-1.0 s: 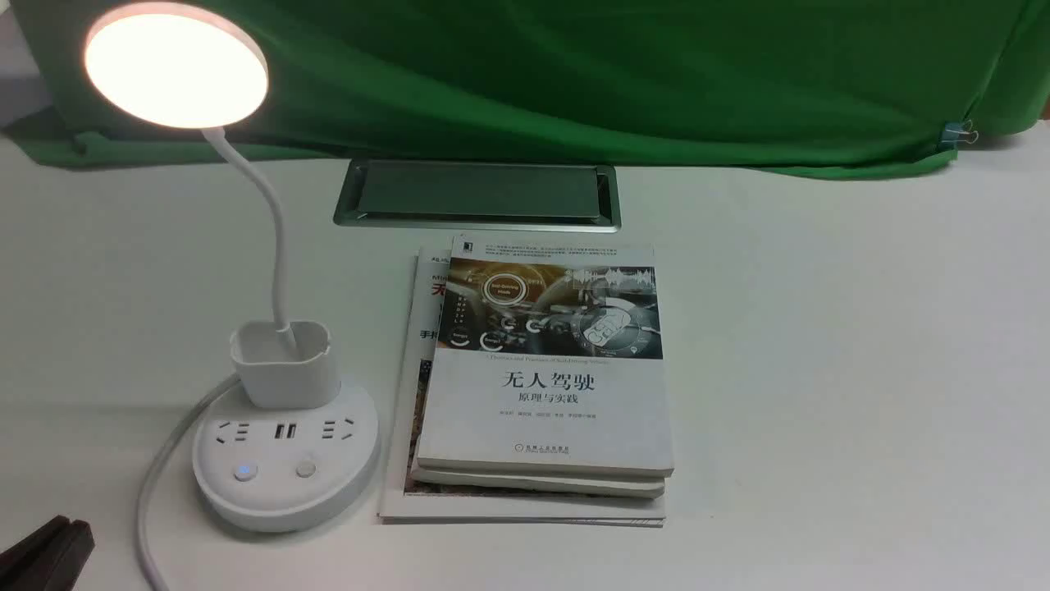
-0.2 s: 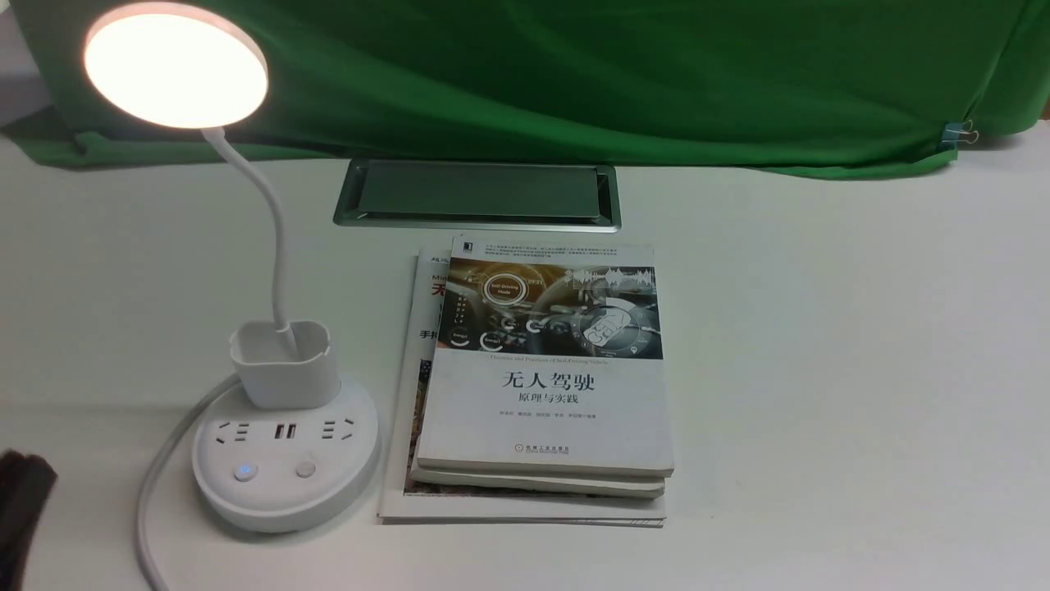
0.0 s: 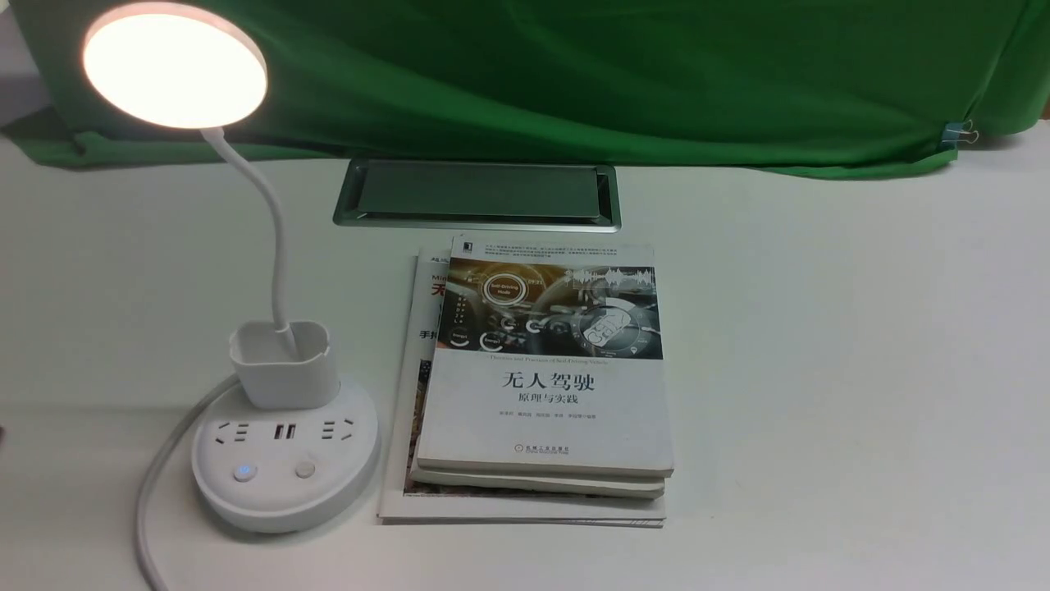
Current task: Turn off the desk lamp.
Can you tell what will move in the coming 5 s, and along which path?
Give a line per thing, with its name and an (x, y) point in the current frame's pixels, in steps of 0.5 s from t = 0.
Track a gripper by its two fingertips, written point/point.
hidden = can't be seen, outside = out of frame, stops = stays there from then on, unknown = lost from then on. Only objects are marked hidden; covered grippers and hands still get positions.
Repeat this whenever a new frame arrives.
black robot gripper: outside outside (135, 393)/(136, 405) (284, 397)/(281, 415) (315, 393)/(311, 410) (346, 388)/(342, 405) (279, 319)/(278, 334) (103, 285)/(111, 293) (17, 432)/(32, 435) (7, 499)/(28, 502) (8, 509)/(31, 512)

